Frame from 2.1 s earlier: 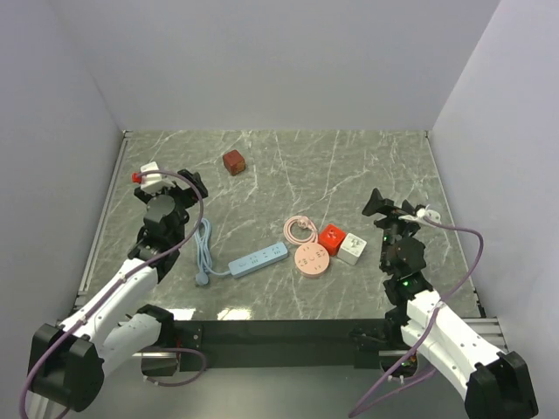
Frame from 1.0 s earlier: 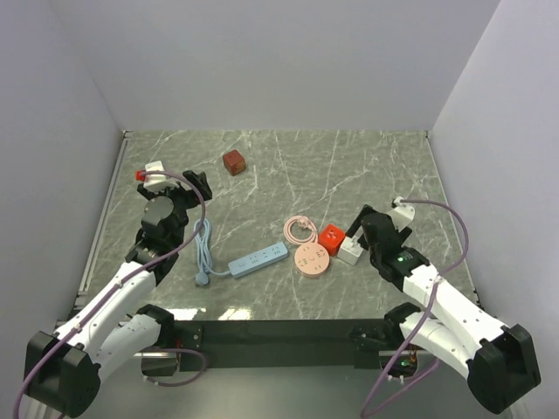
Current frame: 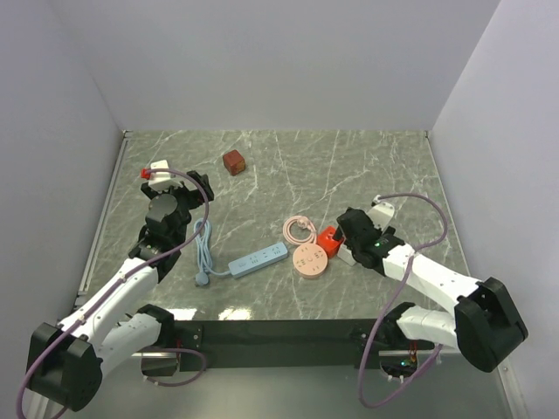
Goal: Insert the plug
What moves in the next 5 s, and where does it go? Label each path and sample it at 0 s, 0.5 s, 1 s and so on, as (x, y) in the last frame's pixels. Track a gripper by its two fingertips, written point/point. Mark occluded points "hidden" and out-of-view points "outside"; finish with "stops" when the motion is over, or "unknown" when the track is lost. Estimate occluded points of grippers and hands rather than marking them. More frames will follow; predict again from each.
white cube plug adapter: (349, 251) (350, 252) (351, 252) (351, 252) (350, 251) (329, 208) (293, 209) (270, 209) (272, 208) (274, 210) (272, 198)
robot's left gripper: (175, 182)/(205, 175) (174, 182)/(204, 175) (174, 182)/(204, 175) (174, 183)/(204, 175) (176, 182)/(206, 175) (200, 178)/(229, 183) (246, 194)/(266, 218) (257, 197)/(276, 223) (271, 205)/(282, 220) (269, 206)/(283, 222) (269, 197)/(283, 210)
robot's right gripper: (343, 232)/(370, 245) (350, 238)/(377, 253) (346, 237)/(372, 252) (342, 241)/(367, 253) (344, 241)/(364, 251) (326, 206)/(347, 211) (277, 202)/(291, 198) (266, 212)/(277, 206) (264, 212)/(275, 206) (279, 200)/(295, 188) (303, 209)/(323, 192)

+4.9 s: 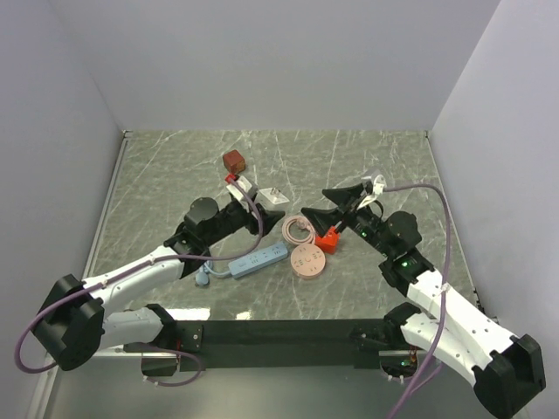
white cube plug adapter: (273, 200) (270, 190) (271, 191) (268, 194) (267, 193) (267, 195) (275, 196) (289, 196) (314, 200) (314, 220) (308, 239)
robot's left gripper: (270, 198)/(284, 212) (273, 187)/(284, 194) (276, 189)/(282, 190) (274, 194)/(278, 193) (275, 194)/(277, 192) (277, 199)/(278, 195) (273, 200)/(272, 196) (274, 201)/(274, 199) (239, 180)/(249, 178) (227, 174)/(247, 182) (219, 178)/(237, 187)
robot's right gripper: (303, 207)/(322, 190) (293, 225)/(314, 206) (273, 228)/(298, 211) (266, 228)/(293, 210) (260, 222)/(287, 201) (252, 215)/(279, 195) (249, 207)/(272, 191) (268, 204)/(292, 191) (309, 203)/(334, 192) (300, 235)/(322, 223) (300, 253)/(320, 242)

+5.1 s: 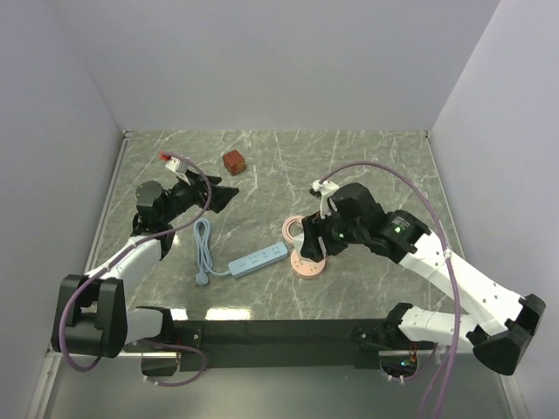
white cube plug adapter: (307, 244) (313, 249) (316, 251) (315, 249) (297, 241) (294, 236) (319, 235) (330, 233) (331, 236) (329, 239) (327, 240)
round pink socket with cord: (307, 261) (307, 261) (307, 261) (307, 261) (307, 261) (307, 261) (307, 261) (307, 261) (307, 261) (307, 263) (303, 272)
robot's left gripper: (221, 179)/(238, 189) (227, 185)/(241, 197) (226, 182)/(240, 197) (227, 184)/(240, 198) (221, 180)/(237, 192) (218, 180)/(235, 191) (239, 194)/(256, 209) (273, 226)/(291, 239) (284, 239)/(306, 250) (292, 225)/(316, 235) (292, 238)/(311, 255)
robot's right gripper: (301, 253)/(319, 242) (307, 257)/(324, 245) (307, 260)/(324, 248) (307, 260)/(324, 249) (275, 243)/(292, 230) (277, 245)/(294, 233) (308, 248)/(327, 239) (319, 237)/(340, 229) (320, 243)/(341, 235) (317, 244)/(338, 236) (315, 246)/(335, 237)

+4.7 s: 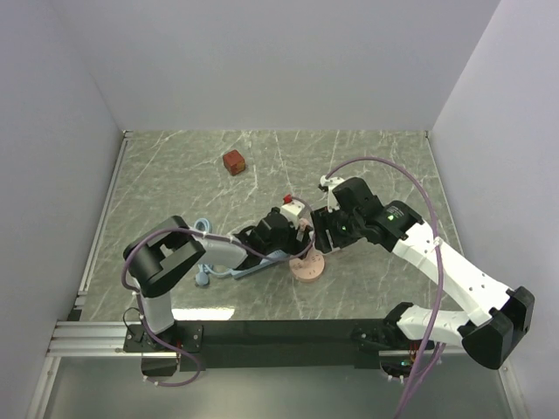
white cube plug adapter: (328, 240) (326, 240) (323, 242) (323, 240) (322, 239) (322, 239) (329, 227) (329, 217) hidden (335, 251) (329, 256)
round pink socket with cord: (307, 264) (303, 275) (306, 277) (307, 279) (308, 282) (318, 275) (330, 265) (336, 260) (330, 265) stops
robot's left gripper: (290, 231)/(312, 244) (292, 244)/(309, 264) (297, 259)/(309, 285) (304, 256)/(320, 282) (300, 267)/(314, 294) (309, 267)/(324, 293) (322, 254)/(343, 276) (327, 252)/(349, 271) (314, 260)/(332, 282) (285, 241)/(306, 258) (266, 235)/(289, 248)
robot's right gripper: (316, 246)/(336, 237) (315, 246)/(335, 237) (312, 249)/(332, 239) (313, 248)/(333, 238) (315, 247)/(335, 237) (314, 247)/(334, 237) (321, 236)/(343, 227) (322, 225)/(344, 218) (326, 230)/(348, 224) (324, 248)/(346, 248) (319, 249)/(339, 259)

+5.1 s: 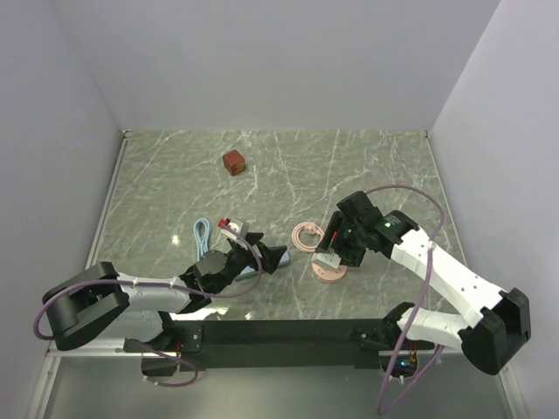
white cube plug adapter: (328, 258) (328, 264) (324, 271) (326, 268) (326, 268) (323, 270) (322, 270) (320, 270) (318, 270) (318, 269) (320, 263)
robot's left gripper: (263, 234)/(286, 246) (259, 235)/(282, 247) (257, 235)/(279, 246) (255, 235)/(277, 245) (254, 235)/(276, 247) (253, 237)/(274, 248) (253, 237)/(274, 248) (253, 236)/(274, 247) (250, 235)/(271, 246) (244, 235)/(267, 243) (243, 235)/(265, 243)
robot's right gripper: (317, 250)/(337, 262) (317, 256)/(335, 269) (314, 263)/(332, 277) (316, 260)/(334, 275) (317, 259)/(333, 276) (314, 261)/(330, 278) (313, 260)/(328, 278) (312, 261)/(327, 279) (309, 263)/(324, 281) (308, 264)/(321, 282) (311, 256)/(328, 270)

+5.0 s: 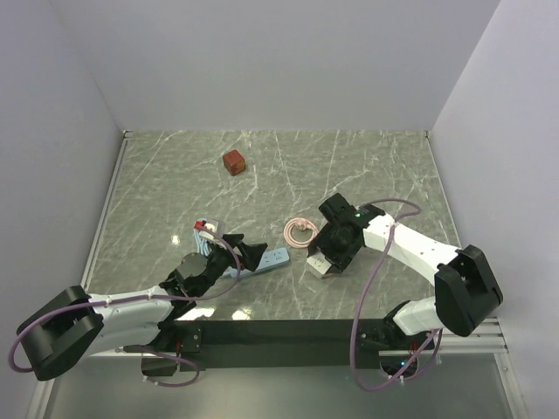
white cube plug adapter: (320, 264) (322, 255) stops
bright red cube plug adapter: hidden hidden hidden (344, 227) (344, 227) (344, 227) (345, 228) (345, 230) (345, 225) (334, 213) (322, 226)
round pink socket with cord: (326, 261) (327, 252) stops
robot's left gripper: (243, 235)/(266, 243) (243, 235)/(265, 243) (242, 235)/(265, 243) (259, 239)/(280, 254) (272, 239)/(291, 257) (260, 236)/(278, 256) (259, 238)/(277, 257) (260, 239)/(277, 258) (259, 239)/(277, 258) (265, 234)/(283, 258) (298, 231)/(315, 259)
robot's right gripper: (310, 256)/(327, 271) (308, 242)/(333, 258) (319, 213)/(347, 228) (335, 205)/(365, 214) (337, 202)/(367, 208) (336, 216)/(365, 219) (336, 222)/(365, 225) (334, 230)/(360, 231) (335, 224)/(357, 226) (326, 208)/(346, 209) (309, 237)/(327, 235)

